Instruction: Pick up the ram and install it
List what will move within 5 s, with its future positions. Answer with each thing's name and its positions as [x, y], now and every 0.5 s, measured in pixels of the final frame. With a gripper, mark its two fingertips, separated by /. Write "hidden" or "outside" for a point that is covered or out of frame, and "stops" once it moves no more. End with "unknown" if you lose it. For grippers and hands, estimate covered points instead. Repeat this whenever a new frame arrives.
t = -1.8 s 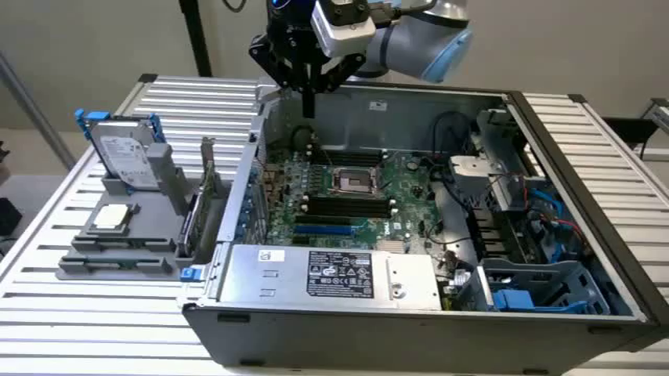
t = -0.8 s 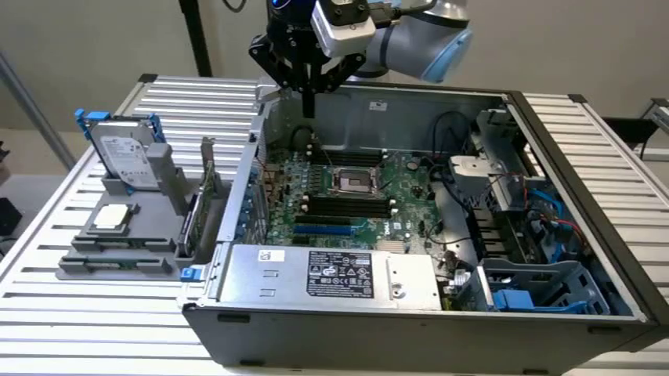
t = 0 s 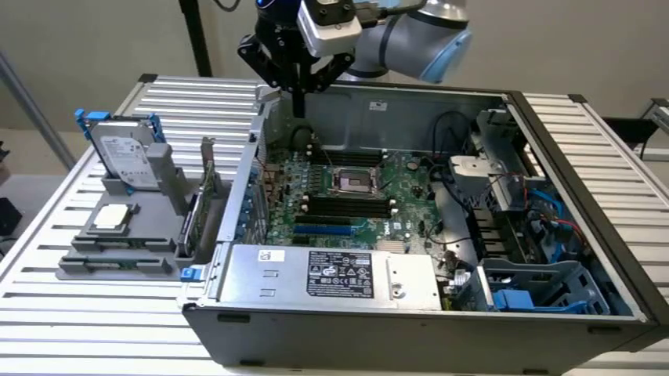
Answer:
gripper: [299, 112]/[298, 112] [280, 112]/[280, 112] [262, 113]/[262, 113] [244, 114]/[243, 114] [226, 115]/[225, 115] [207, 116]/[207, 116] [189, 117]/[188, 117] [170, 118]/[170, 118] [152, 119]/[151, 119] [134, 120]/[133, 120] [116, 121]/[115, 121]

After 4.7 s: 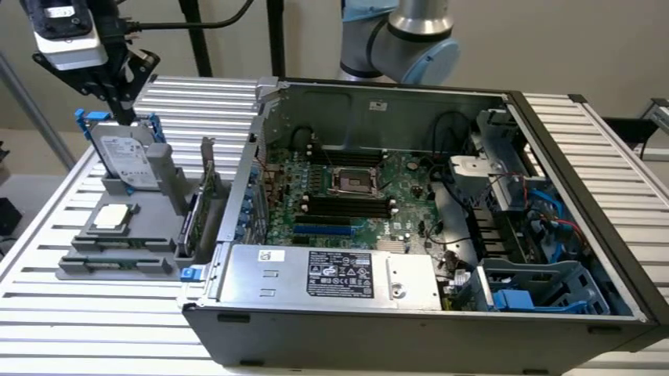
gripper: [127, 120]/[126, 120] [109, 121]/[108, 121] [94, 121]/[94, 121] [94, 121]/[94, 121] [91, 127]/[90, 127] [86, 136]/[85, 136] [84, 143]/[84, 143] [83, 149]/[83, 149] [82, 156]/[81, 156] [80, 162]/[80, 162] [80, 168]/[79, 168]

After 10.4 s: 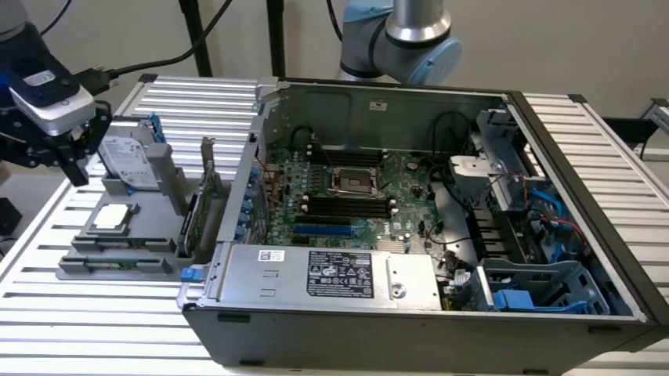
gripper: [82, 180]/[81, 180] [82, 182]/[82, 182] [83, 183]/[82, 183] [83, 185]/[83, 185] [84, 186]/[83, 186] [85, 188]/[84, 188] [85, 189]/[85, 190] [86, 191]/[86, 191] stops

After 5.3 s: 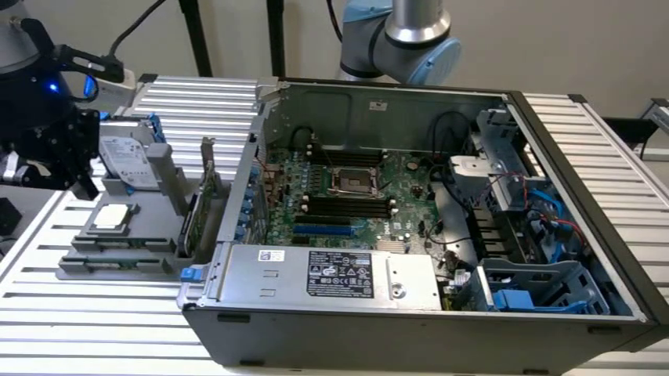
gripper: [88, 195]/[88, 196] [88, 197]/[88, 197] [86, 203]/[86, 203] [84, 208]/[84, 208] [87, 204]/[81, 213] [90, 198]/[77, 218] [91, 197]/[76, 220] [94, 201]/[79, 225] [97, 206]/[83, 229] [100, 210]/[86, 234] [103, 214]/[89, 238]

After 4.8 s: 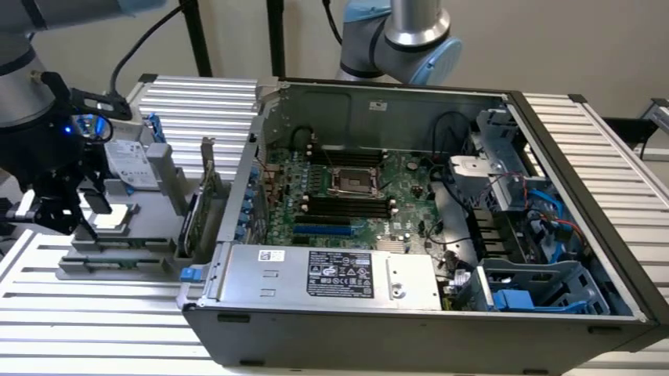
gripper: [102, 213]/[88, 236] [105, 217]/[91, 241] [106, 223]/[93, 247] [108, 230]/[95, 254] [110, 235]/[97, 259] [113, 239]/[100, 263] [116, 243]/[104, 266] [119, 246]/[108, 270] [121, 250]/[111, 273] stops

